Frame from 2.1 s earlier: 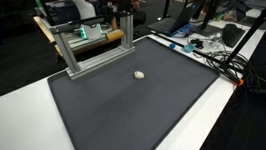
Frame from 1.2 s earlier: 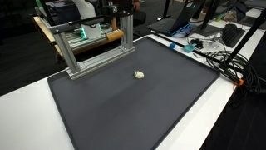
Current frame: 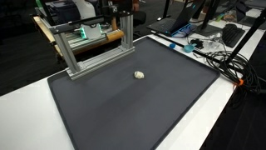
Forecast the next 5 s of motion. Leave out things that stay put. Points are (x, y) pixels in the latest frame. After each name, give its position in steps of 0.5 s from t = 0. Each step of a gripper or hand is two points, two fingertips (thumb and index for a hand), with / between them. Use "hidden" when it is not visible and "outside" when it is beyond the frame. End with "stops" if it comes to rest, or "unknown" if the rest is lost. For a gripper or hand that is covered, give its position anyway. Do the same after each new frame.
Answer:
gripper: outside outside outside outside (102, 1)/outside (102, 1)/outside (102, 1)/outside (103, 2)/outside (105, 5)/(121, 4) (105, 7)/(120, 4) (105, 5)/(120, 1)

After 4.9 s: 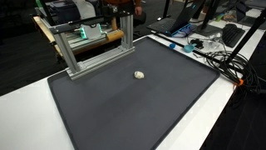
wooden dough roller: (115, 32) (115, 32) (115, 32) (115, 32) (115, 32) (115, 32) (115, 32) (115, 32) (116, 32) (116, 33) (121, 33)
gripper: (105, 6)/(120, 2) (106, 3)/(121, 0) (108, 7)/(122, 4) (107, 10)/(121, 7) (107, 10)/(119, 7) (106, 10)/(117, 8) (108, 9)/(116, 8) (108, 9)/(117, 8) (107, 10)/(115, 9) (108, 10)/(116, 9) (111, 9)/(119, 9)

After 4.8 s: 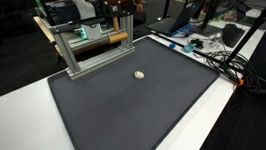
wooden dough roller: (118, 33) (126, 32) (133, 38) (139, 44) (143, 58) (140, 67) (145, 63) (147, 61) (143, 64) (139, 67) (139, 68)
human hand on the right: (137, 10)/(139, 12) (144, 12)/(146, 15) (150, 13)/(152, 16) (156, 14)/(157, 17) (158, 15)/(160, 18) stops
gripper: (109, 10)/(117, 10) (117, 5)/(126, 5) (120, 5)/(129, 4) (128, 11)/(136, 10) (138, 38)/(145, 36) (136, 47)/(143, 45) (143, 44)/(149, 42) (145, 41)/(151, 39) (140, 44)/(146, 42) (136, 48)/(143, 46) (138, 49)/(145, 48)

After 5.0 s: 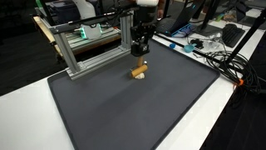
wooden dough roller: (139, 68) (137, 68) (139, 69) (140, 70) (141, 71) (142, 71) (145, 73) (147, 76) (148, 74) (149, 71) (149, 68)
gripper: (138, 49)/(145, 48) (138, 51)/(144, 49) (138, 52)/(145, 50) (139, 52)/(146, 49) (141, 53)/(147, 51) (143, 54)/(149, 52) (146, 55)/(153, 52) (148, 59)/(154, 56) (149, 60)/(157, 56) (148, 50)/(154, 46) (147, 51)/(151, 47)

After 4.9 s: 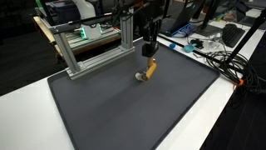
wooden dough roller: (150, 69) (148, 68) (147, 67) (146, 66) (144, 68) (142, 72) (150, 72) (152, 72) (150, 72) (149, 73) (147, 74)
gripper: (149, 49)/(154, 45) (144, 55)/(147, 51) (145, 49)/(148, 45) (143, 44)/(145, 39) (142, 47)/(145, 42) (143, 53)/(144, 48) (150, 54)/(150, 49) (153, 54)/(153, 50) (149, 53)/(149, 48) (146, 55)/(147, 49) (144, 56)/(145, 51)

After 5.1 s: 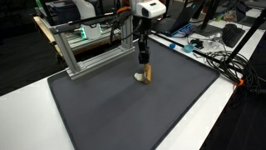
wooden dough roller: (147, 74) (144, 75) (144, 74) (143, 73) (142, 74) (140, 75) (137, 74) (136, 74) (134, 73) stops
white dough lump: (140, 78) (138, 78) (138, 78) (138, 78) (137, 78) stops
gripper: (144, 56)/(145, 51) (140, 57)/(142, 52) (138, 54)/(141, 49) (139, 56)/(141, 50) (139, 55)/(141, 50) (135, 57)/(138, 52) (131, 55)/(135, 50) (131, 53)/(135, 49) (131, 55)/(135, 50) stops

